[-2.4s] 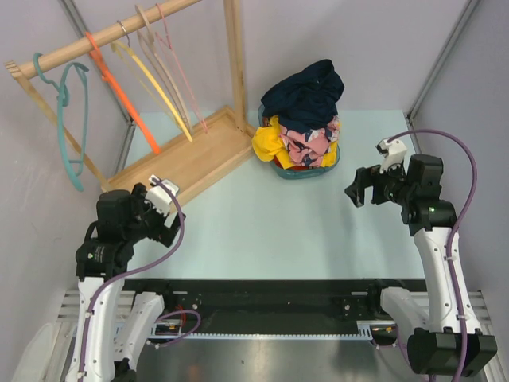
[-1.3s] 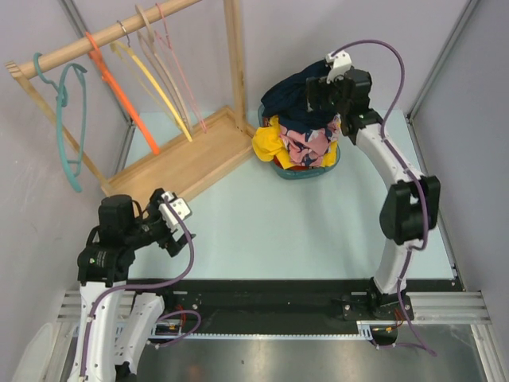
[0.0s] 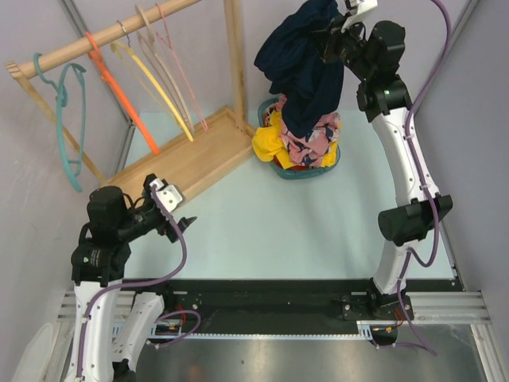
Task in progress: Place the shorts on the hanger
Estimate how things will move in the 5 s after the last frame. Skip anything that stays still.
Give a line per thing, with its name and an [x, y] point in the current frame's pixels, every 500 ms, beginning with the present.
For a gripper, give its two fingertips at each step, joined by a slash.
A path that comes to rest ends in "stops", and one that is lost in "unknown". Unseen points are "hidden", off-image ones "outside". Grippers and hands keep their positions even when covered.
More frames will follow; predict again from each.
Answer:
navy blue shorts: [304, 64] [301, 129] [300, 224] [298, 236] [298, 236] [298, 236] [299, 235] [300, 236] [299, 235] [298, 232] [297, 231]
robot's left gripper: [176, 188]/[196, 216] [184, 197]/[199, 227] [196, 210]/[204, 241] [218, 229]/[217, 259] [229, 227]/[226, 256] [231, 229]/[228, 257] [258, 210]/[259, 233] [268, 193]/[272, 215] [273, 190]/[276, 205] [271, 200]/[271, 200] [267, 203]/[267, 203]
robot's right gripper: [311, 32]/[313, 31] [302, 128]/[303, 125] [286, 200]/[286, 197] [305, 224]/[305, 223] [292, 244]/[290, 231] [284, 229]/[284, 229] [293, 219]/[293, 219] [297, 213]/[297, 213] [297, 217]/[297, 210] [286, 286]/[272, 263] [280, 289]/[271, 272]

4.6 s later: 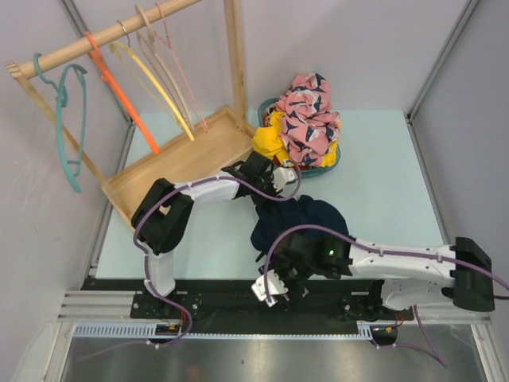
navy blue shorts: [297, 231] [297, 231] [297, 231] [297, 226] [294, 212] [308, 187] [334, 188] [347, 225] [351, 227] [346, 229] [338, 232]
robot's left gripper: [269, 202]/[269, 202] [266, 204]/[266, 204] [264, 204]/[266, 207] [257, 210]/[257, 210] [261, 172]/[261, 172] [244, 127]/[245, 129] [234, 154]/[234, 154] [262, 197]/[266, 218] [349, 186]/[350, 209] [359, 236]/[358, 240] [268, 206]/[268, 206]
robot's right gripper: [283, 297]/[269, 277] [280, 280]/[272, 263] [284, 283]/[277, 269] [303, 254]/[303, 254] [353, 195]/[353, 195] [380, 119]/[380, 119] [396, 126]/[396, 126] [363, 215]/[363, 215] [368, 247]/[368, 247] [368, 249]/[368, 249] [359, 231]/[359, 231]

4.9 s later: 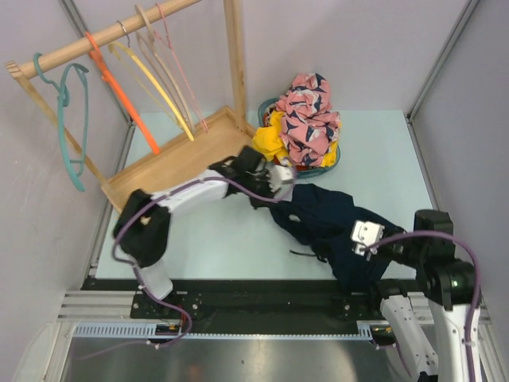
navy blue shorts: [338, 232] [334, 236] [334, 236] [335, 236] [339, 236] [343, 232] [346, 229] [325, 200] [289, 185] [282, 227] [280, 236]
robot's left gripper: [273, 207]/[273, 207] [244, 215]/[249, 231] [236, 218]/[239, 244] [247, 208]/[247, 235] [264, 213]/[261, 239] [276, 207]/[277, 233] [276, 229]/[276, 230] [264, 152]/[264, 152] [226, 165]/[226, 166] [235, 192]/[235, 192] [235, 230]/[235, 232]
robot's right gripper: [359, 233]/[359, 233] [347, 227]/[350, 212] [318, 241]/[318, 227] [328, 236]/[328, 236] [344, 222]/[344, 222] [356, 210]/[356, 210] [362, 200]/[362, 200] [382, 128]/[382, 128] [377, 149]/[377, 149] [338, 182]/[338, 182] [328, 217]/[328, 217]

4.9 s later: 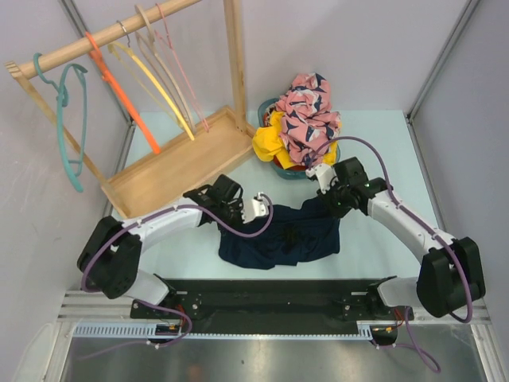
pink wire hanger: [179, 73] [179, 73] [179, 73] [179, 73] [177, 71] [173, 66] [180, 46] [222, 43] [265, 111] [275, 198] [272, 224]
orange plastic hanger: [122, 94] [122, 94] [122, 94] [122, 94] [121, 94] [119, 93] [123, 82] [121, 86] [120, 90] [125, 88] [125, 90]
beige wooden hanger: [164, 73] [164, 73] [164, 73] [164, 73] [162, 74] [156, 76] [149, 77] [150, 78] stops
robot's left gripper: [236, 228]/[236, 228] [233, 222]/[235, 244] [216, 159]/[229, 198] [147, 108]/[185, 134] [129, 109]/[170, 132] [124, 109]/[166, 129] [109, 106]/[154, 120] [146, 112]/[184, 132] [213, 153]/[231, 185] [214, 195]/[229, 225] [226, 207]/[234, 232]
robot's right gripper: [329, 213]/[329, 213] [327, 228]/[340, 211] [305, 164]/[324, 145] [213, 118]/[229, 101] [200, 124]/[214, 110] [206, 117]/[207, 116] [214, 93]/[214, 93] [249, 92]/[249, 92] [313, 139]/[313, 139] [335, 226]/[335, 226] [325, 245]/[325, 245]

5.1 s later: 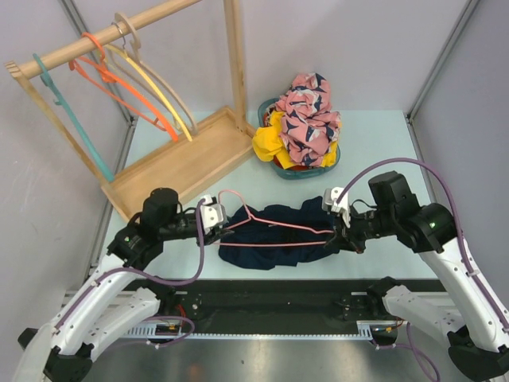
pink wire hanger: [271, 228] [267, 231] [272, 232] [275, 232] [303, 218] [313, 218] [311, 215] [307, 215] [297, 216] [290, 214] [284, 215]
orange plastic hanger: [124, 92] [125, 93] [123, 94] [121, 95] [116, 97] [117, 97] [113, 98] [115, 98] [117, 97] stops
yellow hanger: [150, 86] [151, 86] [148, 89] [144, 92] [139, 94] stops
robot's left gripper: [231, 219]/[234, 231] [230, 234]/[230, 234] [236, 236]/[236, 236] [240, 231]/[240, 233] [219, 208]/[229, 232] [224, 214]/[230, 235] [227, 217]/[232, 239] [231, 216]/[234, 237] [236, 229]/[236, 229] [240, 223]/[240, 223] [225, 204]/[229, 229]
robot's right gripper: [325, 245]/[325, 245] [310, 248]/[316, 220] [271, 224]/[274, 204] [257, 219]/[257, 219] [292, 199]/[292, 199] [297, 212]/[297, 212] [294, 212]/[294, 212] [292, 212]/[292, 212] [281, 211]/[281, 211] [271, 210]/[271, 210] [269, 208]/[269, 208]

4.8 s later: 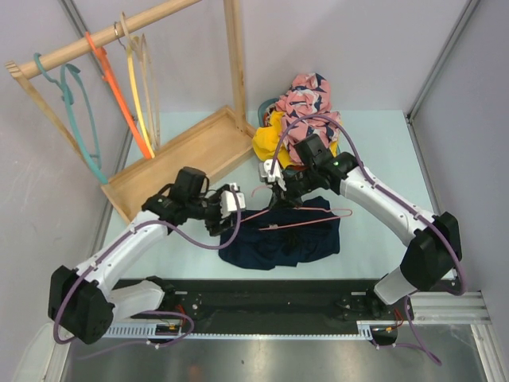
pink wire hanger: [285, 216] [283, 216] [282, 227] [282, 231] [282, 232] [277, 216] [274, 211] [275, 212] [273, 207] [275, 208] [271, 203]
teal plastic hanger: [77, 116] [68, 119] [69, 119] [75, 118] [70, 119] [67, 120] [72, 119] [74, 119] [71, 119] [75, 119] [68, 120]
robot's left gripper: [233, 208]/[236, 229] [235, 210]/[237, 235] [244, 231]/[244, 231] [242, 235]/[242, 236] [242, 234]/[242, 235] [234, 223]/[234, 224] [231, 221]/[231, 222] [238, 217]/[238, 218] [237, 211]/[237, 212] [238, 209]/[238, 210] [234, 205]/[234, 206]
robot's right gripper: [269, 209]/[269, 209] [267, 208]/[267, 208] [274, 221]/[272, 195] [310, 201]/[321, 190] [307, 225]/[316, 218] [327, 217]/[327, 217] [340, 215]/[340, 215] [329, 210]/[329, 209] [314, 205]/[324, 187] [290, 210]/[291, 198] [295, 209]/[295, 207]

